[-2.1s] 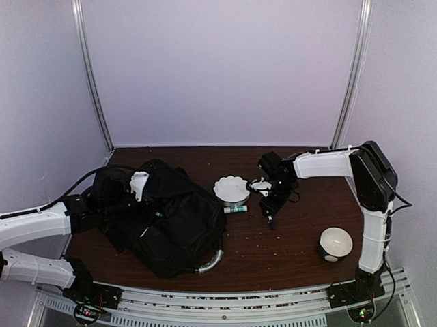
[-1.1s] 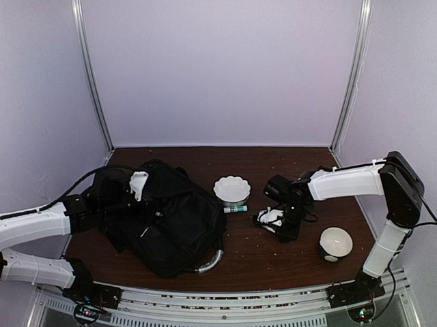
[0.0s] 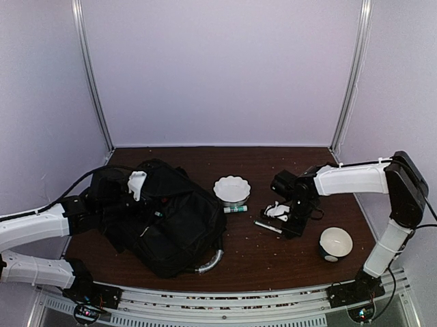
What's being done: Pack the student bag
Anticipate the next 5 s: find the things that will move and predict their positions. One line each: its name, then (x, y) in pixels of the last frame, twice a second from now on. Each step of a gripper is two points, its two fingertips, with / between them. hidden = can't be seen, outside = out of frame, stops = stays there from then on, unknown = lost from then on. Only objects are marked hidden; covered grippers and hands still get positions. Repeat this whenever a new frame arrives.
white marker with blue cap: (272, 229) (240, 214) (194, 221) (181, 217) (174, 218) (172, 225) (173, 231) (173, 232) (172, 230) (169, 224) (167, 219)
left gripper: (156, 202)/(154, 205) (156, 202)/(154, 205) (152, 201)/(151, 204) (152, 201)/(151, 204) (152, 200)/(151, 203) (151, 200)/(150, 203) (147, 200)/(146, 204) stops
right gripper: (283, 236)/(286, 232) (256, 224)/(258, 219) (208, 229)/(211, 225) (192, 225)/(195, 221) (180, 223)/(187, 219) (177, 230)/(189, 226) (187, 253)/(195, 246) (180, 254)/(191, 248) (178, 250)/(187, 245) (175, 237)/(179, 235) (169, 227)/(174, 225)

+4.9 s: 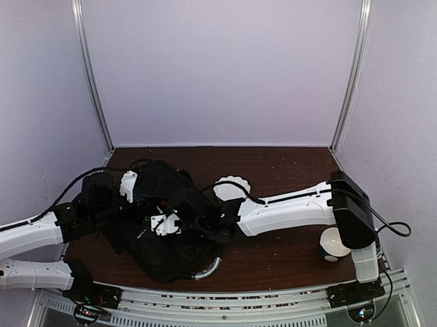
right gripper: (171, 229)/(175, 227) (166, 221)/(170, 219) (161, 213)/(165, 211) (158, 211)/(163, 209) (154, 208)/(159, 206) (162, 210)/(168, 207) (167, 212)/(175, 210) (168, 214)/(177, 213) (167, 218)/(177, 219) (177, 223)/(189, 224) (224, 217)/(238, 218)

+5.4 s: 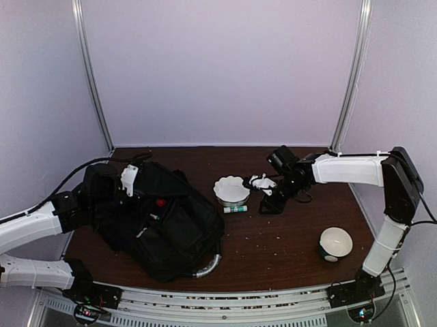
white and green glue stick: (236, 209) (236, 209) (236, 209) (235, 210) (230, 211) (231, 219) (230, 220) (229, 220) (229, 223) (229, 225) (234, 225)
right gripper: (259, 212)/(274, 213) (255, 209)/(268, 210) (249, 213)/(256, 209) (244, 216)/(246, 208) (240, 219)/(240, 208) (242, 220)/(241, 212) (239, 223)/(238, 214) (236, 226)/(236, 216) (238, 228)/(237, 219) (239, 229)/(238, 222) (244, 229)/(244, 223)

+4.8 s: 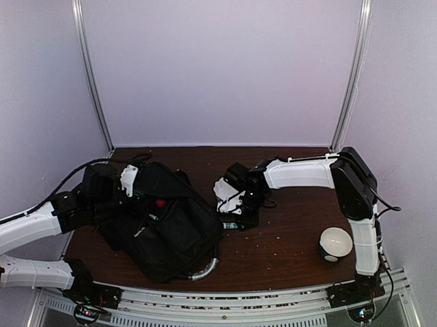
white and green glue stick: (229, 225) (246, 224) (228, 219) (199, 214) (182, 207) (177, 202) (172, 197) (167, 195) (165, 200) stops
right gripper: (240, 229)/(239, 223) (254, 229)/(255, 222) (237, 225)/(239, 218) (208, 221)/(212, 215) (190, 216)/(194, 210) (184, 211)/(188, 206) (177, 204)/(182, 199) (172, 202)/(177, 197) (174, 205)/(182, 202) (184, 213)/(195, 211) (176, 210)/(188, 211)

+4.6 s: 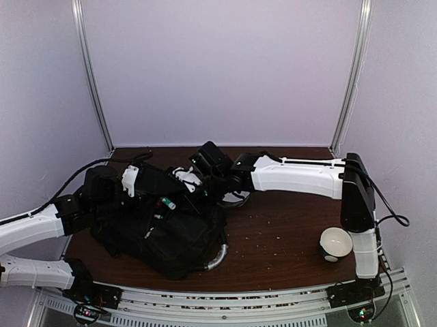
left gripper: (147, 195)/(145, 198) (147, 195)/(145, 198) (146, 196)/(145, 199) (145, 196)/(144, 199) (145, 196)/(144, 199) (145, 195)/(144, 200) (141, 196)/(140, 204) (128, 203)/(126, 218) (116, 217)/(117, 232) (126, 211)/(128, 223) (123, 206)/(123, 217)
right gripper: (186, 214)/(197, 213) (174, 209)/(186, 211) (175, 212)/(188, 214) (178, 210)/(190, 212) (170, 208)/(181, 211) (171, 211)/(182, 214) (183, 208)/(194, 211) (208, 191)/(220, 195) (211, 208)/(218, 210) (211, 213)/(218, 215) (197, 196)/(211, 201)

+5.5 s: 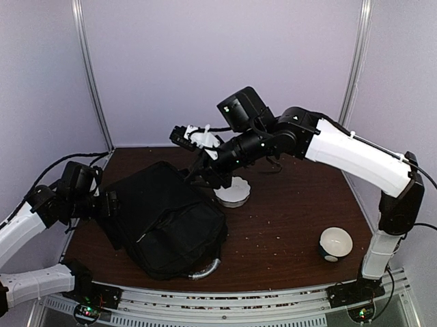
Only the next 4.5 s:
left gripper: (119, 200)/(119, 211) (121, 214)/(121, 223) (123, 222)/(123, 229) (125, 225)/(125, 231) (125, 225)/(125, 231) (125, 225)/(125, 230) (125, 225)/(125, 231) (127, 230)/(127, 235) (131, 237)/(131, 242) (134, 237)/(134, 242)
right gripper: (184, 180)/(205, 187) (162, 189)/(182, 195) (150, 252)/(162, 254) (142, 250)/(153, 251) (138, 247)/(147, 248) (135, 244)/(141, 244) (141, 237)/(145, 238) (151, 231)/(155, 232) (160, 229)/(163, 229) (162, 229)/(165, 229)

